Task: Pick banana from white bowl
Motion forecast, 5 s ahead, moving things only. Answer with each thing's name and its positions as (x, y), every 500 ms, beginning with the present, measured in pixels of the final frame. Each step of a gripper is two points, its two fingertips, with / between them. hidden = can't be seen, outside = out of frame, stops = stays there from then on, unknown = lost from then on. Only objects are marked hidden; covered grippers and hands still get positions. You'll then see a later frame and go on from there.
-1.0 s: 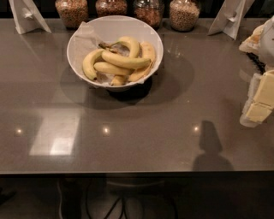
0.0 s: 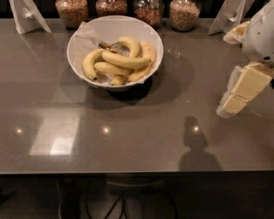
yellow banana: (125, 61) (125, 61) (125, 61) (125, 61) (125, 61) (125, 61) (125, 61) (125, 61) (126, 61) (130, 57) (134, 56)
robot gripper: (223, 114)/(225, 39) (197, 102)/(203, 29) (165, 86)/(174, 20) (141, 79)/(151, 18) (124, 76)/(136, 19) (123, 82)/(134, 30) (124, 88)/(130, 42) (124, 89)/(130, 43) (128, 84)/(131, 50) (133, 70)/(137, 49) (137, 64)/(140, 48)

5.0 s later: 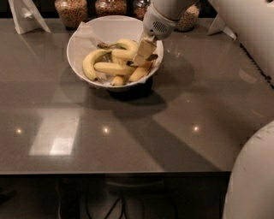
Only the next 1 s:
yellow banana: (134, 56) (141, 53) (146, 51)
robot gripper: (137, 64)/(140, 48) (144, 61)/(147, 45) (153, 56)/(154, 43)

